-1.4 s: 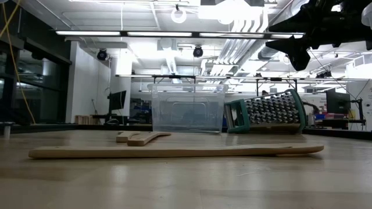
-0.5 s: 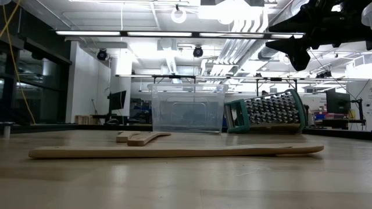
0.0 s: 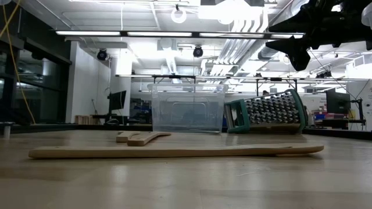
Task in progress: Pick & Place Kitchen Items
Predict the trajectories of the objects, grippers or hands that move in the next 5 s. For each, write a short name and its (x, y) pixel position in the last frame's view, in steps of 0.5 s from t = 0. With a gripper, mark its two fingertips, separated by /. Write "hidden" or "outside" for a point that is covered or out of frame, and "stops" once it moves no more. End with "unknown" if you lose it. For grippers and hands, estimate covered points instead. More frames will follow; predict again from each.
robot's left gripper: outside outside outside (142, 5)/outside (162, 17)/(168, 5) (160, 63)/(172, 50) (138, 88)/(152, 81) (128, 110)/(143, 107) (123, 113)/(140, 111) (115, 127)/(133, 126) (117, 133)/(135, 133)

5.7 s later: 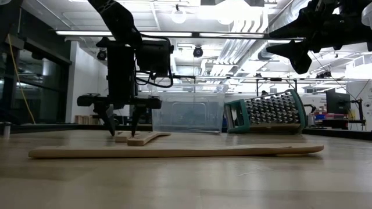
flat wooden spatula: (126, 136) (121, 136) (118, 136) (109, 131) (97, 113) (101, 70) (119, 34) (196, 2) hidden hidden hidden
robot's left gripper: (105, 138)/(124, 139) (108, 140)/(120, 141) (109, 141)/(116, 142) (106, 141)/(113, 142) (103, 116)/(110, 118) (112, 76)/(119, 76) (123, 38)/(129, 34) outside outside outside outside

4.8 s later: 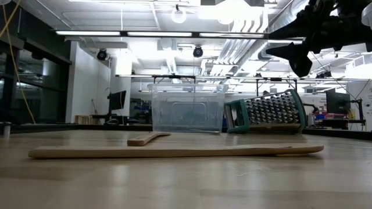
robot's right gripper: (267, 37)/(265, 51) outside/(269, 15) outside outside outside outside outside outside outside outside outside

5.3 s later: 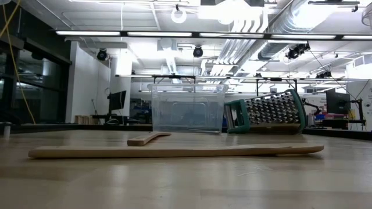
clear plastic bin: (369, 16) (369, 16) (369, 16) (369, 16) (367, 18) (364, 23) (362, 28) (369, 10) stops

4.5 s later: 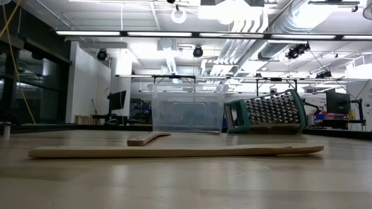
curved wooden spatula: (148, 138) (148, 138) (148, 138) (148, 138) (148, 138) (148, 138) (148, 138) (148, 138) (147, 138) (146, 138) (141, 122)
robot's left gripper: outside outside (182, 22)/(190, 12) (165, 51)/(176, 45) (162, 88)/(175, 84) (153, 112)/(167, 111) (145, 129)/(167, 129) (146, 132)/(162, 133) (141, 142)/(154, 144) (143, 144)/(149, 145) (162, 124)/(168, 123)
robot's right gripper: outside outside outside/(359, 16) (330, 1)/(328, 16) (328, 1)/(325, 16) (329, 2)/(326, 17) stops

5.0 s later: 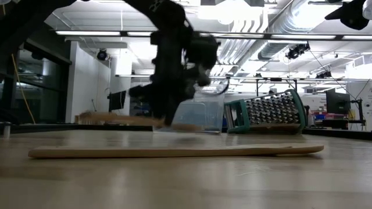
curved wooden spatula: (141, 122) (194, 50) (228, 2) hidden hidden hidden hidden hidden hidden hidden hidden
robot's left gripper: (162, 124)/(168, 123) (211, 52)/(214, 45) outside outside outside outside outside outside outside stops
robot's right gripper: (331, 2)/(327, 17) (331, 2)/(327, 17) (331, 2)/(327, 17) (331, 2)/(327, 17) outside/(347, 17) (328, 2)/(322, 14) outside/(315, 7) outside/(317, 1) outside/(316, 2) (309, 25)/(301, 35) (296, 31)/(291, 40)

